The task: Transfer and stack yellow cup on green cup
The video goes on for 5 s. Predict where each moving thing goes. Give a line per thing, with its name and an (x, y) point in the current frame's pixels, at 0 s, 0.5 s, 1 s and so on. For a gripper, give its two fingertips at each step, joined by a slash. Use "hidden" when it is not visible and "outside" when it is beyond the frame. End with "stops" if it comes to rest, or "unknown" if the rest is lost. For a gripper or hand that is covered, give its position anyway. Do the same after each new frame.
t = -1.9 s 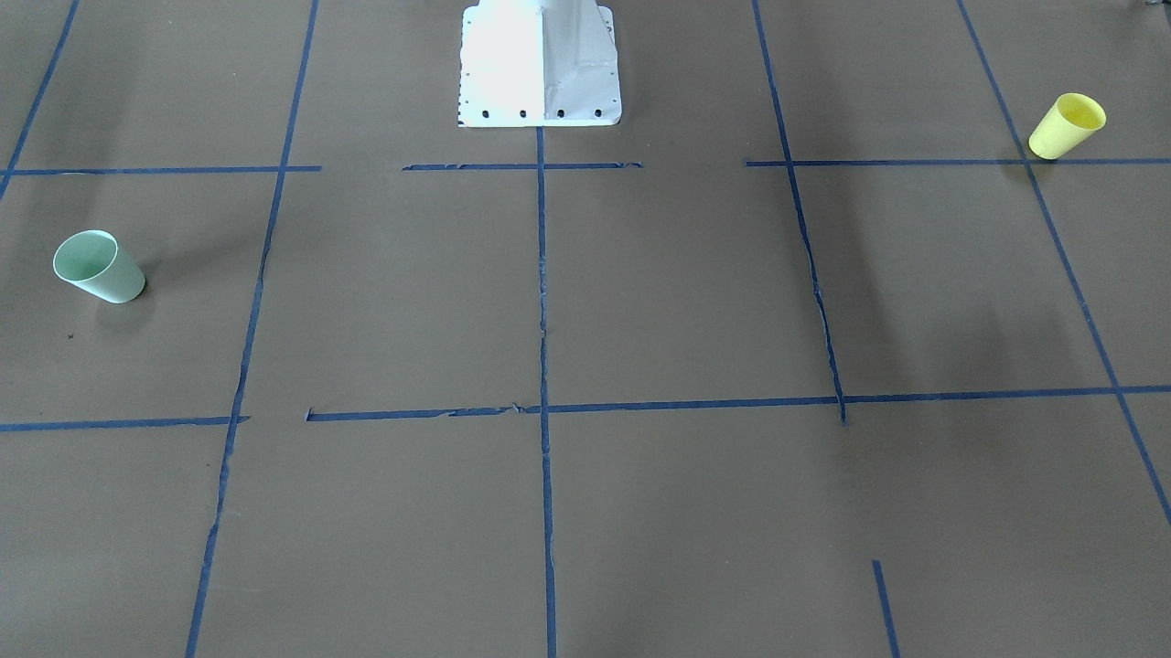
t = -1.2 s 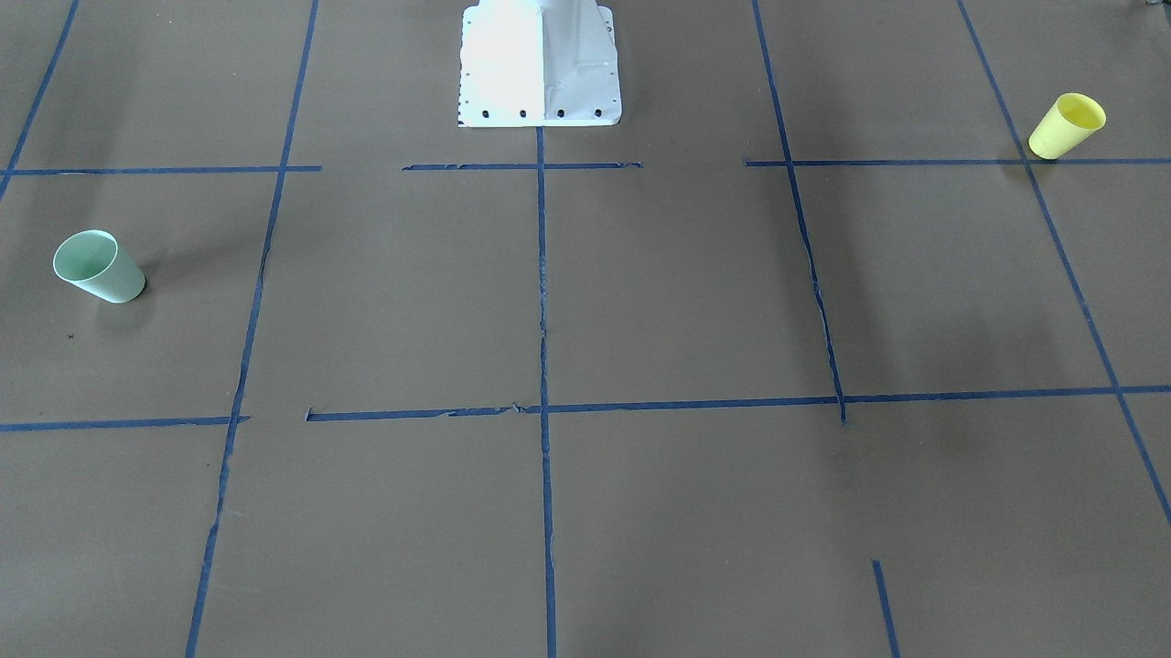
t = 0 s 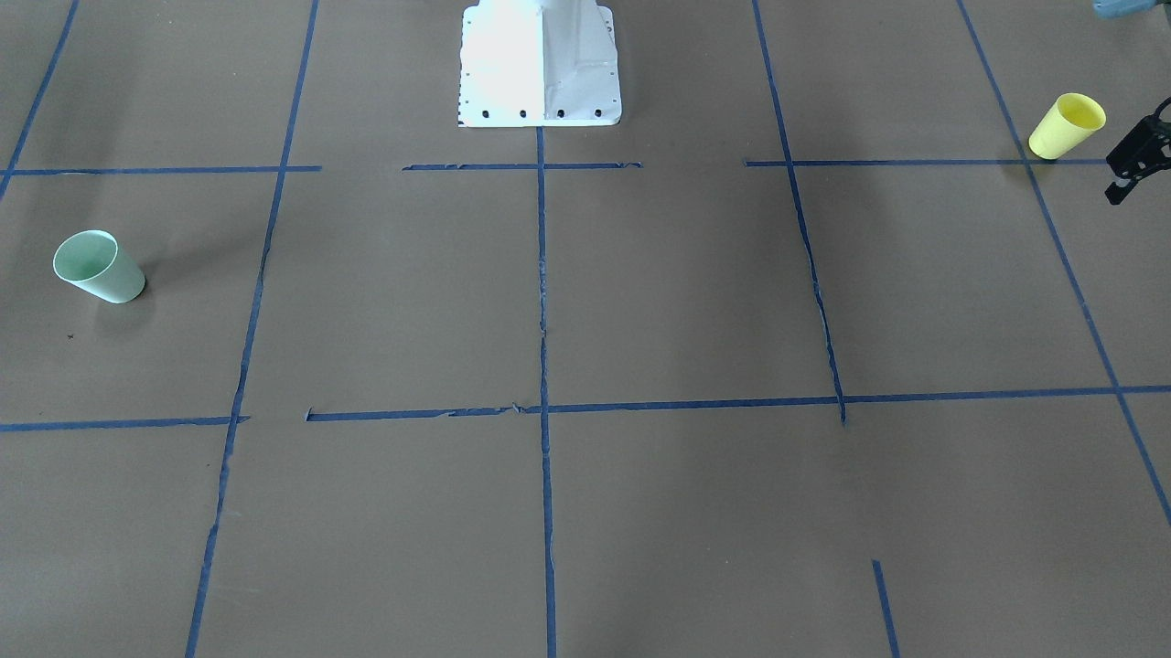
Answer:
robot's left gripper: outside/(1116, 200) (1148, 198)/(1079, 213) (1117, 194)/(1059, 224) (1101, 179)/(1063, 219) (1100, 149)/(1084, 197) (1076, 114)/(1084, 160) (1038, 93)/(1055, 134) (1037, 90)/(1052, 130) (1044, 96)/(1058, 136) (1050, 100)/(1062, 141) (1059, 108)/(1069, 150)

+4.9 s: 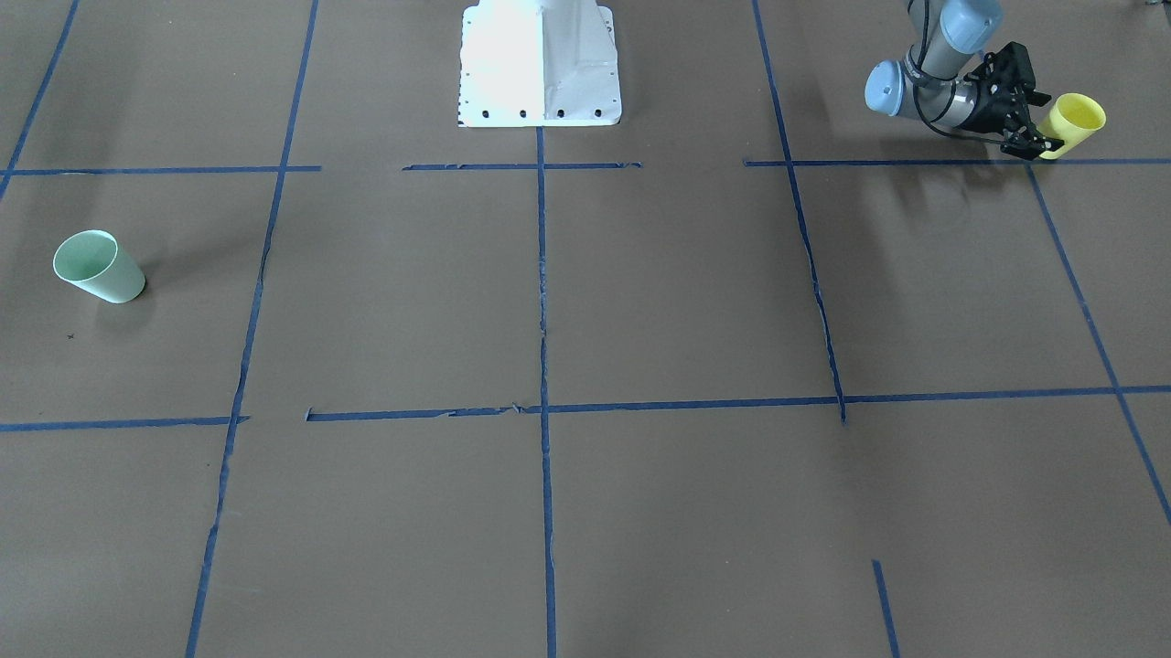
yellow cup: (1067, 126) (1079, 127) (1091, 129) (1103, 130) hidden hidden hidden hidden hidden (748, 364) (715, 359)
robot's left gripper: (1057, 107)/(1067, 150) (1066, 109)/(1076, 149) (1084, 115)/(1092, 149) (1131, 127)/(1140, 162) outside outside outside outside (1146, 463)/(1075, 461) (852, 430)/(782, 422) (722, 385)/(655, 384)
robot's right gripper: outside outside outside outside outside outside outside outside outside (8, 232)/outside (145, 249)/(66, 272)

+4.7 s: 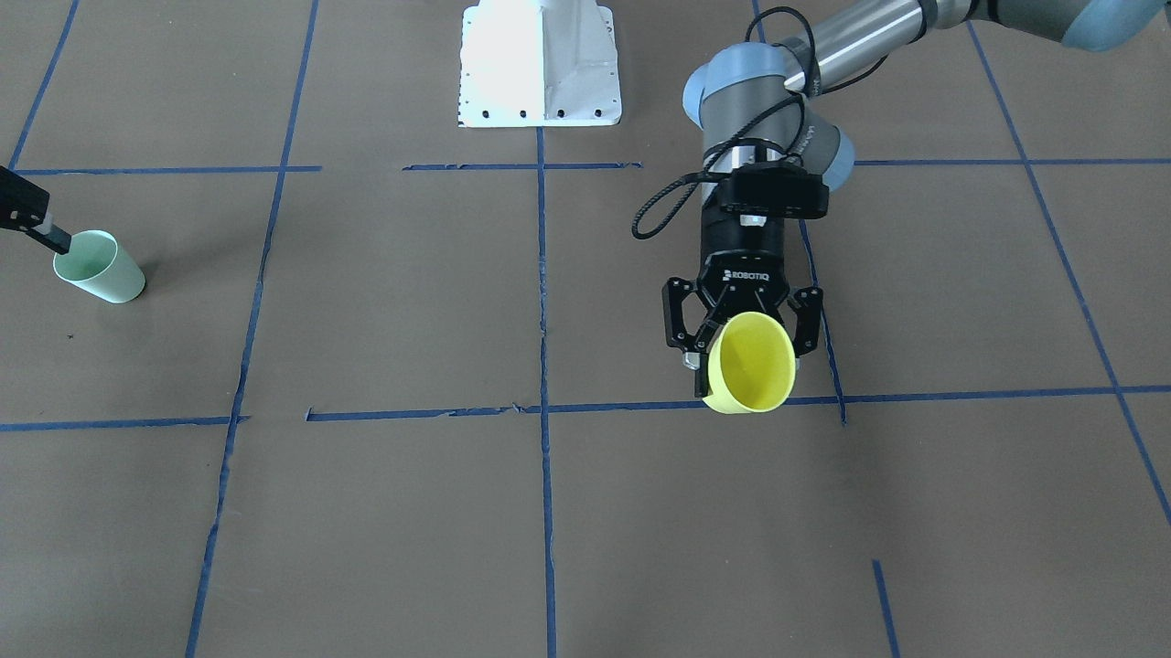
yellow cup: (748, 364) (687, 354) (626, 344) (564, 335) (562, 334) (562, 334) (562, 334) (562, 334) (562, 334) (568, 319) (554, 299)
robot's left gripper: (780, 403)/(711, 399) (675, 378)/(610, 380) (606, 362)/(545, 366) (592, 353)/(532, 355) (590, 352)/(530, 354) (590, 352)/(530, 354) (590, 352)/(530, 353) (591, 351)/(531, 353) (593, 351)/(531, 353) (608, 346)/(528, 350) (620, 350)/(540, 354)
robot's right gripper: (64, 245)/outside (220, 245)/(137, 264) (388, 278)/(297, 286) (537, 317)/(439, 318) (560, 333)/(467, 338) (556, 332)/(466, 337) (555, 316)/(476, 322) (543, 316)/(495, 320) (525, 315)/(518, 316) (525, 312)/(521, 312) (523, 292)/(519, 293)

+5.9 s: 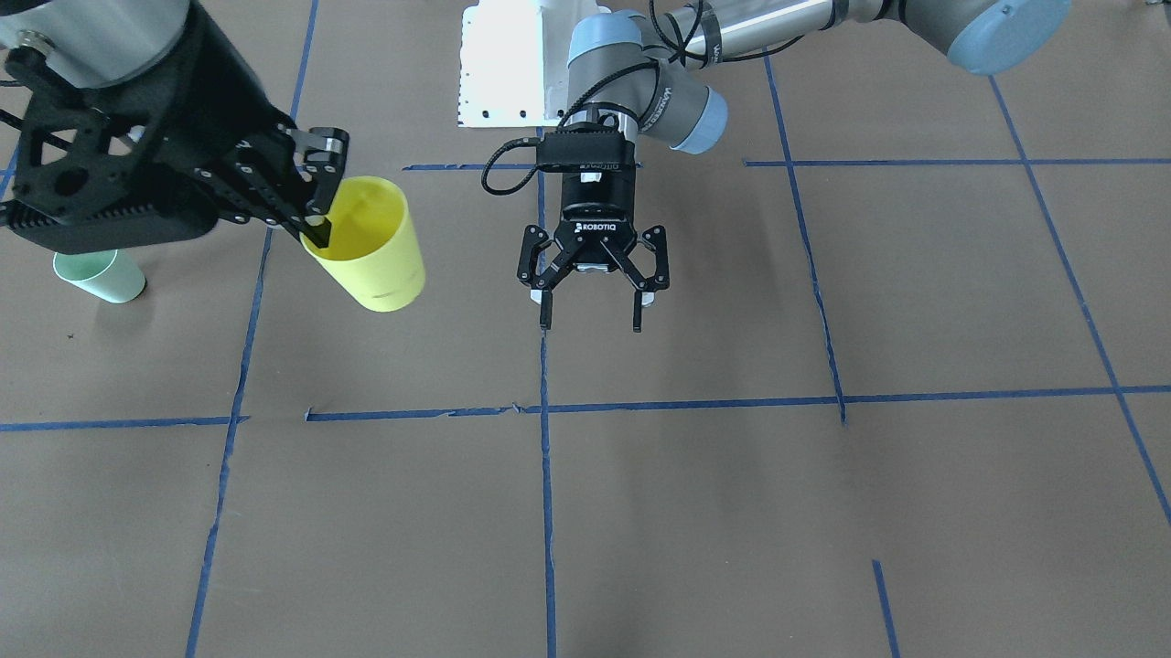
yellow cup: (366, 243) (251, 218) (137, 193) (81, 191) (57, 201) (53, 219) (48, 236) (61, 244) (76, 252) (88, 258) (88, 258)
robot's left gripper: (633, 331)/(550, 328) (659, 359)/(573, 349) (725, 399)/(645, 385) (807, 358)/(729, 349) (840, 307)/(763, 302) (838, 299)/(762, 295) (836, 293)/(759, 289) (833, 291)/(757, 286) (833, 291)/(756, 286) (835, 291)/(759, 286) (908, 295)/(831, 280)
robot's right gripper: (327, 237)/(323, 238) (203, 211)/(199, 212) (107, 192)/(103, 193) (40, 187)/(36, 188) (26, 217)/(23, 218) (26, 241)/(23, 242) (24, 240)/(21, 241) (36, 235)/(34, 236) (55, 231)/(30, 237) (42, 218)/outside outside

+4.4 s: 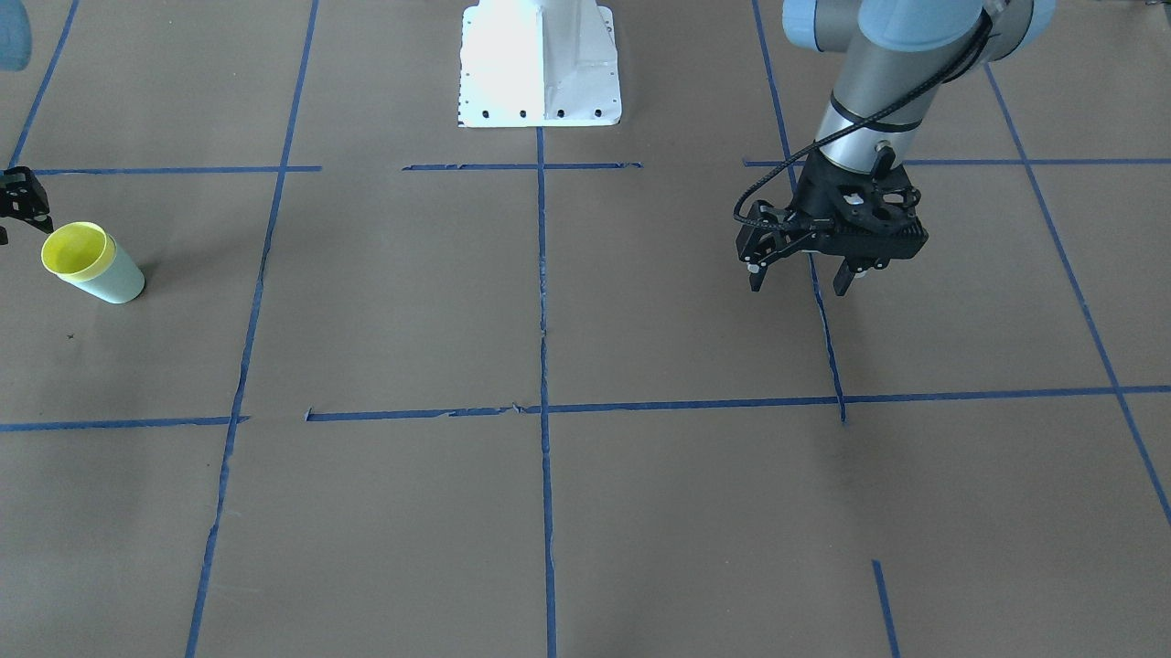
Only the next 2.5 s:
robot's left gripper: (834, 291)/(757, 286) (875, 294)/(799, 282) (1069, 275)/(991, 253) outside/(1132, 193) outside/(1158, 154) outside/(1162, 147)
robot's right gripper: (57, 224)/outside outside outside stops

